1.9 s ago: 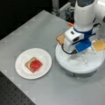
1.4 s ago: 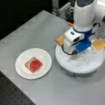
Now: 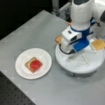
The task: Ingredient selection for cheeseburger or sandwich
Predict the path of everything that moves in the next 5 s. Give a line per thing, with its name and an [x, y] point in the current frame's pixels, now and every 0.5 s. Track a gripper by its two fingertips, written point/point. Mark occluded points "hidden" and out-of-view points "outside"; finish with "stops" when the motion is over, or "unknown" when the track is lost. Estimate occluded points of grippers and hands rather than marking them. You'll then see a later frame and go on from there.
gripper: [73, 52]/[85, 45] [71, 46]/[84, 41] [67, 36]/[83, 38] [61, 28]/[74, 34] [55, 23]/[65, 28] [53, 25]/[61, 27] [55, 27]/[61, 27] [56, 32]/[61, 30] [58, 36]/[63, 32] [59, 36]/[64, 31] [60, 38]/[64, 33]

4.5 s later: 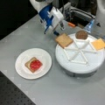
plain bread slice: [64, 41] [64, 41] [64, 41] [64, 41] [64, 41] [64, 41] [64, 41] [65, 40] [64, 39] [61, 36] [54, 35]
gripper: [59, 36]/[64, 31] [60, 38]/[64, 33] [61, 39]/[65, 33] [61, 39]/[65, 33] [61, 39]/[66, 33] [62, 40]/[66, 34] [62, 40]/[66, 34] [63, 38]/[65, 36] [64, 38]/[64, 37] [61, 34]/[62, 33] [55, 29]/[55, 28]

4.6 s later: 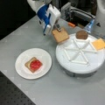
plain bread slice: [61, 35] [52, 35] [44, 35] [35, 41] [31, 46] [30, 50] [29, 53] [29, 56] [30, 58] [31, 59] [31, 59]
gripper: [60, 32]/[60, 32] [53, 29]/[53, 28] [45, 29]/[45, 28] [34, 38]/[35, 38] [30, 43]/[31, 43] [29, 47]/[30, 47] [28, 51]/[29, 50] [28, 53]/[29, 53] [29, 55]/[30, 55] [30, 56]/[30, 55] [30, 56]/[31, 56]

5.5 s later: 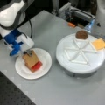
plain bread slice: [31, 59] [31, 60] [32, 60] [33, 63] [35, 65] stops
red tomato slice: [36, 65] [38, 66] [40, 68] [41, 70] [42, 71] stops
gripper: [30, 56]/[31, 56] [30, 57]/[31, 56] [30, 57]/[31, 57] [29, 57]/[33, 56] [28, 58]/[34, 56] [27, 57]/[33, 54] [25, 53]/[32, 52] [21, 51]/[28, 52] [20, 47]/[28, 51] [23, 44]/[33, 49] [35, 33]/[46, 39]

